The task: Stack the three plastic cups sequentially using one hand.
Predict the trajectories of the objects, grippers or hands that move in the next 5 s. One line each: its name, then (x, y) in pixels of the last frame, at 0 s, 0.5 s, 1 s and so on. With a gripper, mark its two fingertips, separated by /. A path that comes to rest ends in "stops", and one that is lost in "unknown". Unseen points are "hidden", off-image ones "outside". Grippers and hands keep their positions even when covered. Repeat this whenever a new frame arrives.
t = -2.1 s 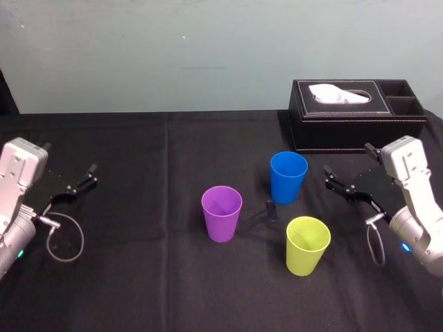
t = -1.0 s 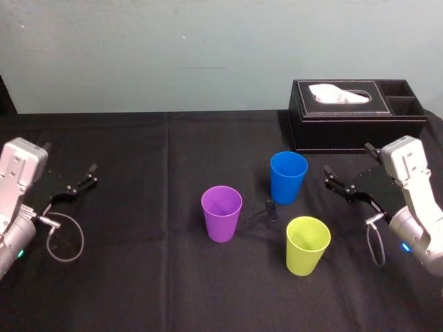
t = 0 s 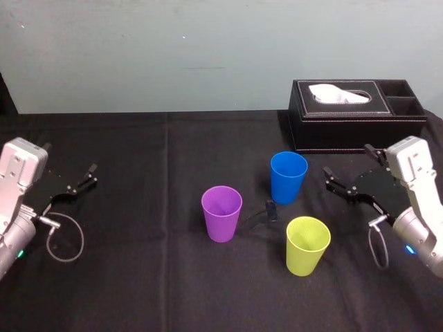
robot's right gripper: (325, 166)/(362, 146) (335, 166)/(373, 144) (344, 178)/(382, 152) (339, 213)/(371, 182) (332, 240)/(360, 208) (324, 257)/(351, 223) (316, 267)/(342, 233) (312, 271)/(338, 239) (309, 270)/(335, 238) (304, 267)/(330, 236) (298, 262)/(324, 232)

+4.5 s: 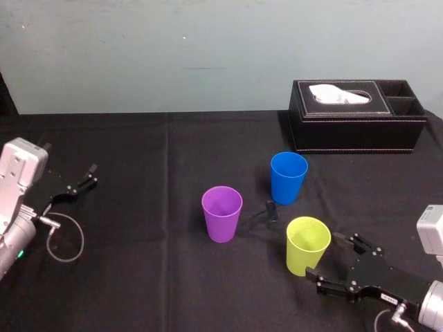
lime green plastic cup: (307, 245) (307, 245) (307, 245) (307, 245) (307, 245) (307, 245) (308, 244) (308, 243) (304, 219) (298, 190) (276, 180)
robot's right gripper: (304, 267)/(330, 236) (298, 262)/(324, 232) (293, 258)/(319, 229) (289, 253)/(315, 224) (286, 250)/(312, 222) (288, 248)/(311, 223) (290, 246)/(309, 225) (290, 246)/(309, 225) (294, 232)/(314, 210) (282, 193)/(303, 171) (247, 173)/(267, 149)

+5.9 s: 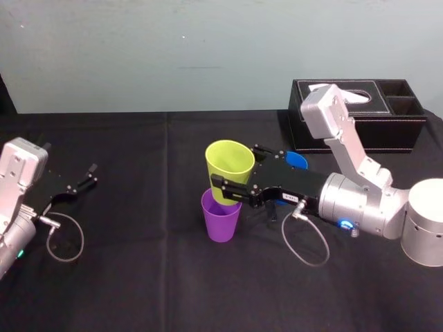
lime green plastic cup: (229, 171) (226, 173) (223, 177) (221, 181) (223, 183) (224, 186) (223, 192) (222, 199) (222, 206) stops
robot's right gripper: (210, 174)/(230, 151) (206, 176)/(226, 153) (204, 180)/(224, 157) (203, 184)/(223, 161) (205, 185)/(225, 163) (205, 189)/(225, 166) (205, 190)/(226, 165) (202, 193)/(229, 162) (208, 187)/(235, 157) (245, 174)/(275, 147) (276, 179)/(306, 156)

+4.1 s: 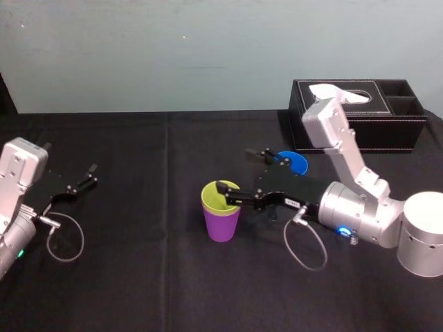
robot's right gripper: (215, 181)/(243, 152) (254, 174)/(284, 148) (279, 181)/(309, 158) (293, 192)/(323, 172) (290, 195)/(321, 177) (284, 196)/(314, 178) (279, 192)/(309, 174) (275, 187)/(305, 170) (274, 184)/(303, 168) (271, 185)/(301, 168) (268, 182)/(298, 165)

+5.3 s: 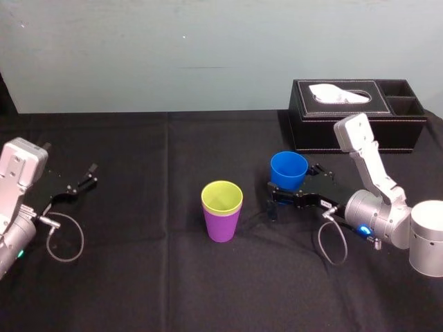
blue plastic cup: (288, 176) (286, 176) (286, 176) (287, 174) (293, 160) (292, 149) (269, 149) (245, 149) (229, 160) (228, 169) (226, 172)
robot's right gripper: (267, 182)/(297, 165) (271, 180)/(294, 167) (272, 180)/(293, 167) (273, 179)/(294, 167) (280, 165)/(302, 153) (278, 149)/(301, 134) (254, 143)/(276, 126) (228, 156)/(250, 137) (213, 169)/(234, 148) (212, 176)/(233, 156) (210, 179)/(231, 159)

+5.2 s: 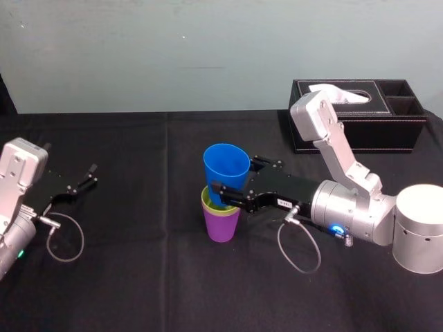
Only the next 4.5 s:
blue plastic cup: (226, 174) (225, 177) (224, 181) (224, 183) (223, 196) (222, 203) stops
robot's right gripper: (210, 181)/(231, 161) (209, 183)/(230, 163) (208, 188)/(229, 169) (208, 189)/(229, 170) (205, 192)/(233, 166) (205, 193)/(234, 166) (212, 183)/(242, 156) (249, 166)/(282, 142) (285, 166)/(320, 144) (294, 172)/(329, 151)

